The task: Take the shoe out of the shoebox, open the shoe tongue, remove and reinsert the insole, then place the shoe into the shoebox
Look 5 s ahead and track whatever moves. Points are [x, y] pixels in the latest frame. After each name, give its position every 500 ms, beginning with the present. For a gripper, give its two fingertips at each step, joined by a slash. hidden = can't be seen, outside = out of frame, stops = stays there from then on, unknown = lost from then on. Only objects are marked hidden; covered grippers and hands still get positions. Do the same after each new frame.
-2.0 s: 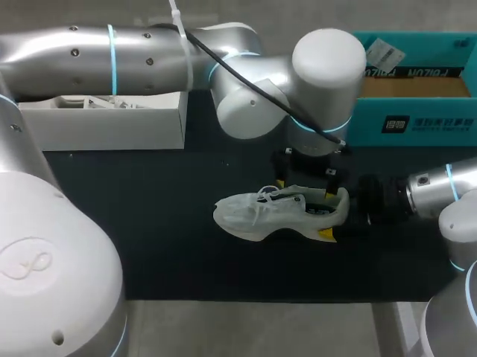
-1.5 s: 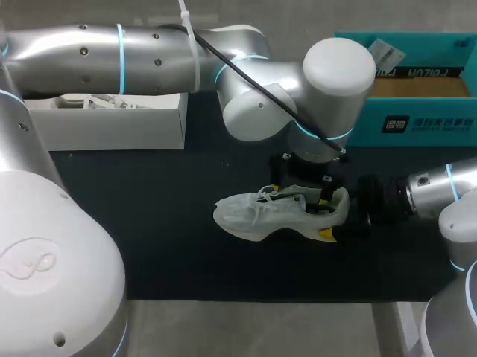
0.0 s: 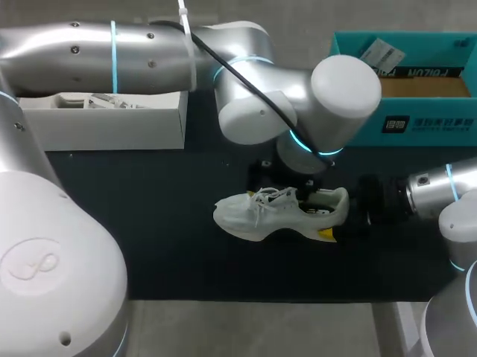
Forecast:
left gripper: [253, 197]/[302, 206] [255, 199]/[300, 202] [272, 198]/[290, 199] [268, 196]/[276, 196] [246, 200]/[256, 197] [227, 203]/[246, 199] [226, 192]/[266, 192] [244, 169]/[281, 184] [259, 142]/[281, 174] [279, 158]/[284, 195] [282, 174]/[285, 207]

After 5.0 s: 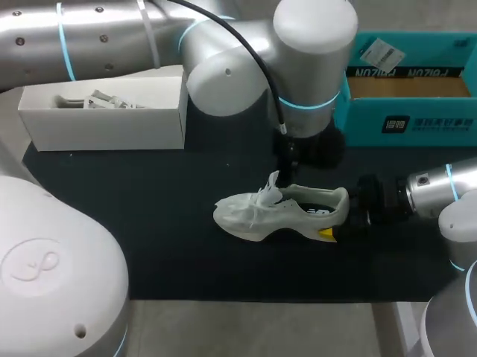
black and blue insole: [283, 216] [283, 216] [283, 216] [283, 216] [283, 216] [283, 216] [283, 216] [284, 215] [284, 214] [284, 211] [287, 205]
left gripper: [282, 174]/[285, 207] [283, 176]/[282, 206] [303, 189]/[306, 213] [306, 198]/[308, 220] [304, 205]/[303, 225] [302, 207]/[301, 227] [303, 208]/[302, 226] [302, 209]/[302, 223] [302, 210]/[302, 219] [296, 206]/[296, 214] [293, 197]/[293, 204]

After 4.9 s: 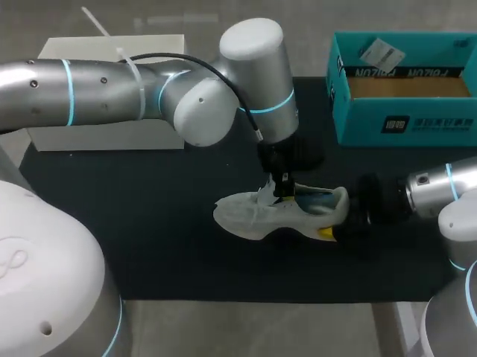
black and blue insole: [285, 208] [294, 194] [307, 174] [317, 151] [320, 146] [326, 151] [316, 152] [317, 176] [294, 185] [291, 188] [289, 190]
left gripper: [291, 202]/[290, 209] [304, 178]/[304, 186] [318, 149]/[319, 158] [324, 125]/[324, 134] [325, 120]/[325, 130] [331, 126]/[331, 136] [315, 124]/[317, 134] [307, 139]/[312, 149] [277, 151]/[282, 161] [273, 154]/[278, 164] [270, 156]/[275, 167]
right gripper: [318, 231]/[320, 208] [318, 231]/[320, 208] [318, 231]/[320, 208] [318, 231]/[320, 208] [318, 231]/[320, 208] [318, 231]/[320, 208] [318, 231]/[320, 208] [318, 231]/[320, 208] [318, 231]/[320, 208] [320, 226]/[323, 200] [323, 221]/[326, 192]

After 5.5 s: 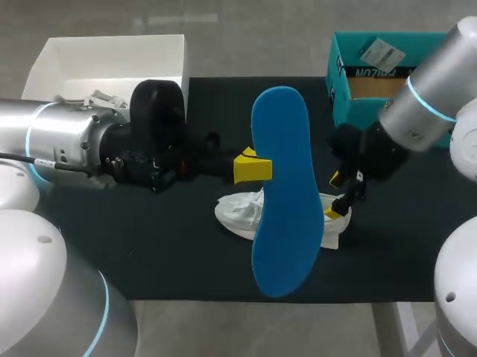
white sneaker: [284, 216] [284, 216] [284, 216] [284, 216] [284, 216] [284, 216] [284, 216] [284, 216] [284, 216] [278, 209] [268, 192]
right gripper: [325, 216]/[329, 184] [326, 216]/[330, 183] [326, 216]/[330, 183] [327, 216]/[331, 183] [327, 216]/[332, 183] [327, 216]/[332, 183] [323, 205]/[319, 174] [310, 203]/[305, 174] [297, 201]/[294, 180] [289, 193]/[288, 184] [283, 182]/[285, 176]

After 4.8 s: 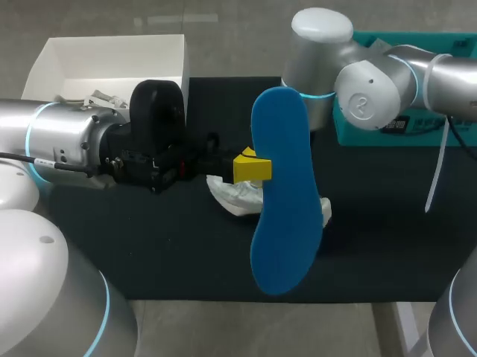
white sneaker: [268, 200] [267, 181] [271, 175] [273, 175] [275, 178] stops
black and blue insole: [286, 192] [286, 192] [286, 192] [286, 192] [286, 192] [286, 192] [286, 192] [286, 192] [278, 183] [270, 175] [261, 143]
left gripper: [267, 159]/[272, 170] [267, 159]/[272, 170] [267, 159]/[272, 170] [267, 159]/[272, 170] [267, 159]/[272, 170] [267, 159]/[272, 170] [267, 159]/[272, 170] [267, 159]/[272, 170] [260, 156]/[265, 166] [253, 152]/[257, 163] [247, 127]/[250, 137]
right gripper: [283, 185]/[284, 178] [283, 176]/[287, 173] [286, 173]/[291, 172] [289, 174]/[294, 174] [290, 177]/[295, 177] [287, 178]/[297, 180] [279, 173]/[307, 187] [287, 154]/[316, 179] [299, 135]/[328, 162] [312, 116]/[339, 145] [324, 102]/[345, 136]

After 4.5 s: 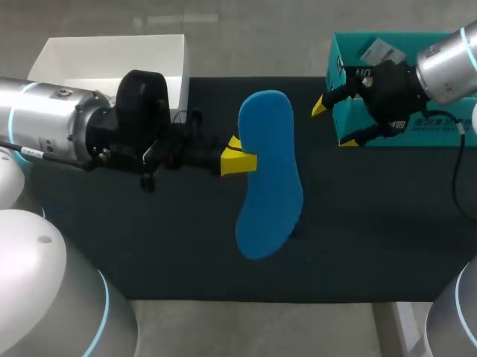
black and blue insole: [270, 175] [261, 143] [255, 125] [263, 123] [281, 113] [297, 106] [309, 103] [308, 114] [303, 119] [301, 109] [299, 108]
left gripper: [253, 152]/[257, 163] [247, 127]/[250, 137] [244, 117]/[243, 125] [251, 123]/[246, 129] [269, 119]/[264, 126] [287, 115]/[282, 121] [300, 104]/[291, 113] [295, 69]/[263, 96] [300, 39]/[251, 65] [302, 51]/[246, 60] [312, 52]/[255, 59]
right gripper: [312, 116]/[339, 145] [324, 102]/[345, 136] [333, 87]/[347, 126] [334, 72]/[339, 116] [327, 68]/[330, 106] [320, 79]/[322, 97] [314, 89]/[316, 91] [312, 98]/[313, 100] [306, 102]/[308, 105] [304, 93]/[306, 95] [303, 92]/[305, 94]

